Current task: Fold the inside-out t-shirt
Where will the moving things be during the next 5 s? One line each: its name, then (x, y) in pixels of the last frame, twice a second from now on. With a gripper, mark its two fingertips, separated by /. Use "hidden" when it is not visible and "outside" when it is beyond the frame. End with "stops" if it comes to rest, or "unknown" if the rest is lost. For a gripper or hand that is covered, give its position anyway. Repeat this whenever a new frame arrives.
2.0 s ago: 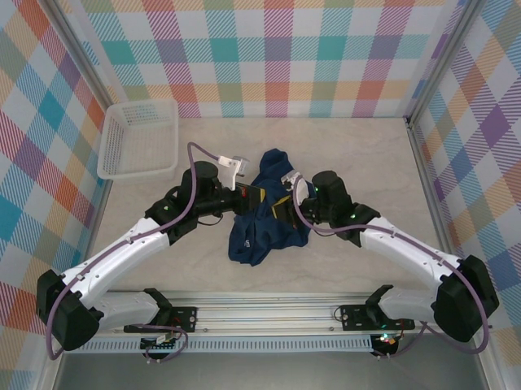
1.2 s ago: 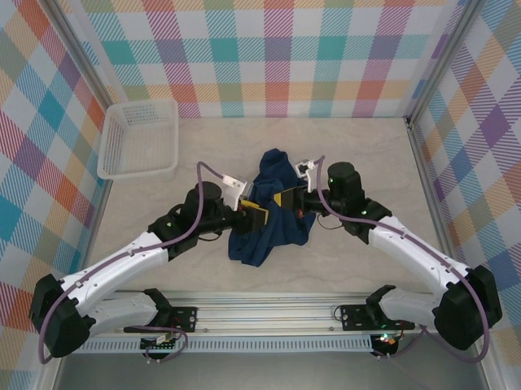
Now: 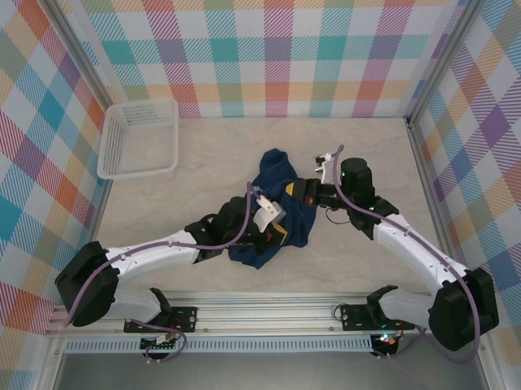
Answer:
robot's left gripper: (286, 235)/(286, 235) (272, 222)/(279, 232) (284, 213)/(284, 213) (291, 236)/(291, 236) (273, 218)/(281, 229) (275, 201)/(286, 210) (283, 203)/(283, 203) (277, 200)/(277, 200) (274, 202)/(274, 202) (270, 201)/(271, 201) (260, 196)/(268, 200)
robot's right gripper: (288, 188)/(288, 188) (291, 192)/(291, 192) (292, 196)/(292, 196) (300, 198)/(300, 198) (302, 200)/(302, 200) (300, 206)/(300, 206) (306, 203)/(311, 201) (288, 215)/(301, 208) (290, 217)/(302, 208) (287, 212)/(287, 212) (288, 207)/(288, 207)

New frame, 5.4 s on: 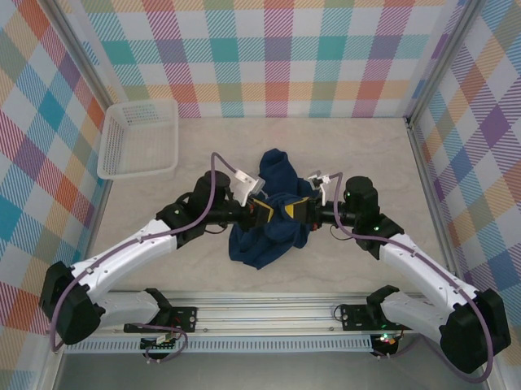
robot's left gripper: (270, 210)/(273, 212) (280, 212)/(286, 217) (288, 211)/(288, 211) (281, 208)/(281, 209) (285, 207)/(285, 207) (287, 210)/(288, 210) (273, 208)/(285, 216) (287, 214)/(301, 220) (296, 224)/(297, 224) (281, 202)/(281, 202) (275, 195)/(275, 196)
robot's right gripper: (287, 207)/(287, 207) (288, 206)/(288, 206) (289, 205)/(289, 204) (293, 204)/(299, 201) (293, 215)/(302, 206) (291, 209)/(292, 208) (308, 230)/(308, 230) (317, 233)/(328, 231) (328, 218)/(344, 220) (298, 228)/(306, 226) (288, 227)/(297, 221)

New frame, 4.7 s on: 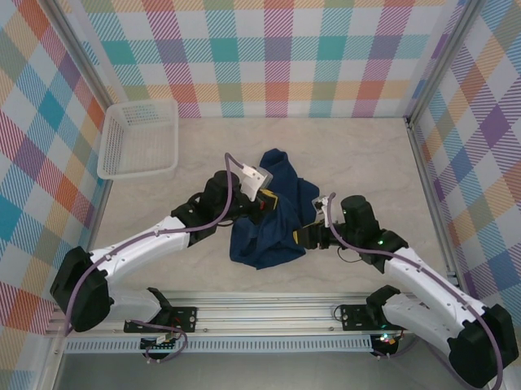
robot's left gripper: (276, 197)/(276, 197) (274, 197)/(274, 197) (269, 194)/(269, 194) (255, 191)/(265, 196) (269, 222)/(276, 227) (269, 227)/(275, 231) (268, 233)/(275, 236) (273, 221)/(274, 222) (253, 207)/(253, 207) (256, 213)/(256, 213) (256, 213)/(257, 213)
robot's right gripper: (294, 234)/(303, 230) (276, 229)/(284, 221) (276, 219)/(276, 219) (291, 207)/(291, 207) (294, 207)/(294, 207) (294, 207)/(294, 207) (294, 207)/(294, 207) (301, 208)/(301, 208) (298, 227)/(303, 224) (284, 225)/(290, 220) (280, 237)/(283, 232)

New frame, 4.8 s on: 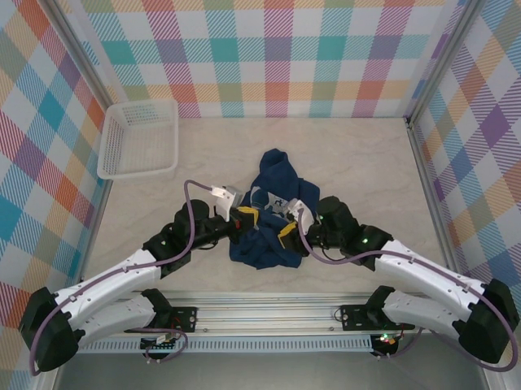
robot's left gripper: (257, 212)/(257, 212) (256, 213)/(256, 213) (256, 213)/(256, 213) (245, 208)/(245, 208) (247, 210)/(247, 211) (262, 218)/(262, 218) (257, 217)/(264, 221) (247, 213)/(260, 214) (256, 224)/(272, 228) (263, 225)/(273, 230) (268, 228)/(269, 228)
robot's right gripper: (279, 236)/(282, 233) (277, 235)/(281, 230) (276, 238)/(280, 234) (289, 224)/(289, 224) (297, 224)/(297, 224) (306, 212)/(306, 212) (297, 230)/(298, 229) (280, 256)/(280, 256) stops

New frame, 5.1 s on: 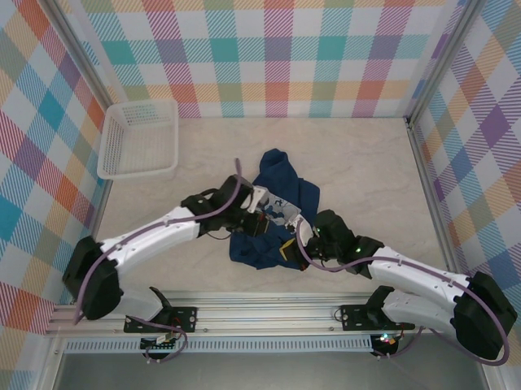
navy blue t-shirt: (274, 215) (265, 213) (258, 208) (255, 202) (252, 196) (255, 203) (261, 214) (265, 216) (265, 216) (264, 216) (259, 215)
robot's left gripper: (264, 225)/(264, 225) (208, 186)/(208, 186) (182, 190)/(182, 190) (182, 193)/(182, 193) (168, 183)/(168, 183) (145, 141)/(145, 141) (170, 207)/(170, 206) (172, 204)/(173, 204) (175, 203)/(175, 203) (173, 201)/(173, 201) (147, 186)/(148, 186)
robot's right gripper: (281, 250)/(281, 250) (295, 194)/(306, 191) (290, 195)/(306, 193) (299, 192)/(311, 189) (329, 167)/(330, 167) (356, 136)/(356, 136) (336, 229)/(344, 233) (334, 217)/(344, 221) (333, 232)/(340, 234) (339, 218)/(339, 218) (338, 205)/(338, 205)

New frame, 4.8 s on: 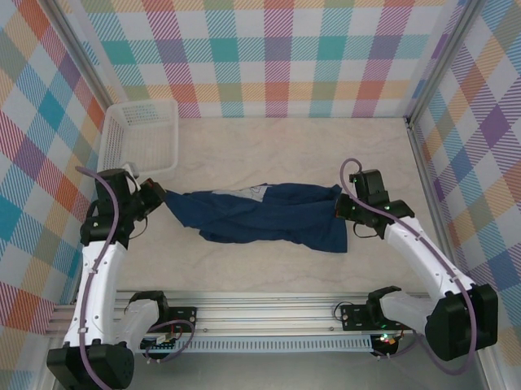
navy blue t-shirt: (262, 215) (256, 214) (259, 191) (248, 168) (253, 169) (263, 190) (263, 193) stops
robot's left gripper: (160, 189)/(160, 189) (144, 183)/(145, 183) (132, 146)/(132, 146) (43, 76)/(43, 76) (35, 50)/(36, 50) (173, 98)/(188, 87) (190, 130)/(210, 120) (192, 179)/(213, 171) (204, 222)/(224, 215) (192, 217)/(212, 209) (203, 209)/(225, 205)
robot's right gripper: (340, 206)/(340, 206) (331, 209)/(331, 209) (353, 146)/(353, 146) (415, 97)/(415, 97) (438, 90)/(438, 90) (343, 106)/(355, 107) (321, 144)/(337, 144) (331, 181)/(345, 184) (350, 201)/(362, 206) (357, 208)/(367, 215) (350, 215)/(362, 221)

